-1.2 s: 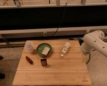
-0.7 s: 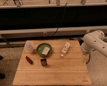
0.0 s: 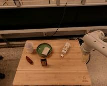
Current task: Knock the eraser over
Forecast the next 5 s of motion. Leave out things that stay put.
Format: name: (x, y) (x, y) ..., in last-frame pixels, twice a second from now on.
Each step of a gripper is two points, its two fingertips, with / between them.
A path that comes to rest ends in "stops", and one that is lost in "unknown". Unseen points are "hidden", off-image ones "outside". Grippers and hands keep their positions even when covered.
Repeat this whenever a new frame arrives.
robot's right gripper: (82, 62)/(79, 50) (81, 62)/(78, 50) (78, 63)/(74, 51) (73, 64)/(69, 52) (71, 64)/(67, 53) (70, 65)/(65, 54) (68, 64)/(64, 55) (66, 62)/(63, 58) (61, 61)/(61, 60) (57, 60)/(56, 59) (53, 60)/(52, 59)

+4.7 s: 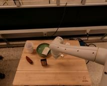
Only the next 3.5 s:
small black eraser with printed label: (44, 62) (44, 62) (44, 62) (44, 62) (43, 62) (42, 62) (42, 63) (42, 63)
robot's right gripper: (55, 60)/(54, 59) (52, 60)/(51, 59) (48, 60)/(48, 59) (47, 60)/(46, 59) (45, 59)/(45, 59) (44, 59)/(44, 59) (43, 60)/(42, 59) (41, 60)/(41, 59)

